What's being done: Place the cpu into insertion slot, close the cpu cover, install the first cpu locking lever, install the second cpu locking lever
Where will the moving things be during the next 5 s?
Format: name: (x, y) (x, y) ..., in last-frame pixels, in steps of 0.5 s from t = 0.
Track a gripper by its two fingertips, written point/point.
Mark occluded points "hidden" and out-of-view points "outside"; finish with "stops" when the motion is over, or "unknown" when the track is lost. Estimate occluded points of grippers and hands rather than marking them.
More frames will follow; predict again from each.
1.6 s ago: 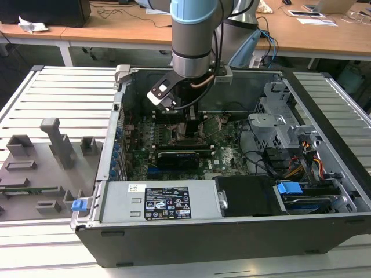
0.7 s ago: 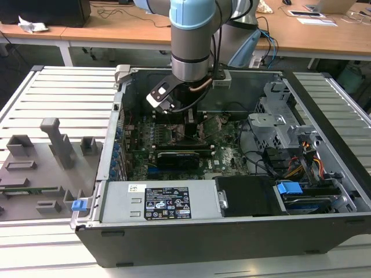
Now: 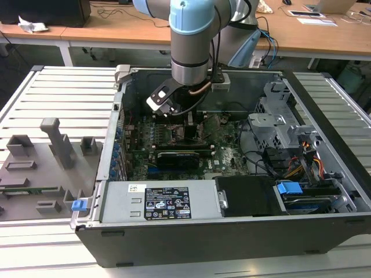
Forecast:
gripper: (188, 143)/(187, 131) (188, 144)/(186, 130) (188, 143)/(186, 129) (188, 138)/(187, 129) (188, 134)/(187, 132) (188, 133)/(188, 132) stops

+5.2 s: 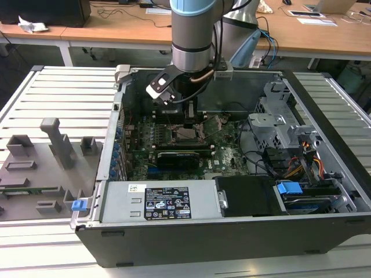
gripper: (188, 129)/(188, 129) (188, 129)/(188, 129) (188, 129)/(188, 128) (188, 128)/(188, 128) (188, 125)/(188, 125) (189, 121)/(189, 121) (189, 120)/(189, 120) (190, 122)/(190, 122) (194, 121)/(194, 120) (195, 120)/(195, 120) (200, 120)/(200, 120)

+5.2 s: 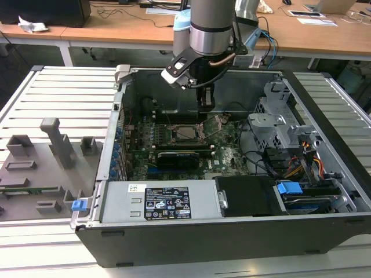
gripper: (202, 120)/(202, 120) (208, 120)/(208, 120) (214, 120)/(214, 120) (218, 120)/(218, 119) (221, 120)/(221, 119) (225, 120)/(225, 119) (228, 120)/(228, 119) (228, 121)/(228, 121) (228, 122)/(228, 122) (229, 125)/(229, 125) (228, 126)/(228, 126)

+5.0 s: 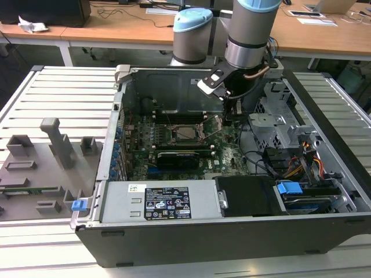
metal CPU socket cover: (210, 127) (209, 126) (208, 125) (208, 124) (206, 124) (206, 124) (205, 123) (205, 123) (204, 123) stops
gripper: (228, 126)/(228, 126) (224, 125)/(224, 125) (221, 125)/(221, 125) (220, 125)/(220, 125) (218, 125)/(218, 125) (217, 125)/(217, 125) (216, 125)/(216, 125) (216, 125)/(216, 125) (214, 125)/(214, 125) (213, 125)/(213, 125) (211, 125)/(211, 125)

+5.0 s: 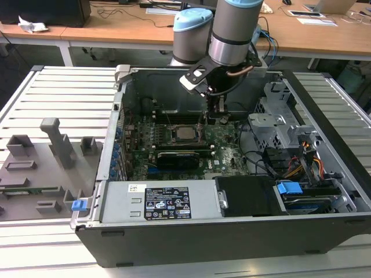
metal CPU socket cover: (201, 123) (193, 128) (187, 133) stops
gripper: (211, 125)/(211, 125) (206, 125)/(206, 125) (202, 127)/(202, 127) (196, 128)/(196, 128) (191, 131)/(191, 131) (186, 133)/(186, 133) (181, 134)/(181, 134) (180, 136)/(180, 136) (180, 137)/(180, 137) (180, 135)/(180, 135) (183, 135)/(183, 135)

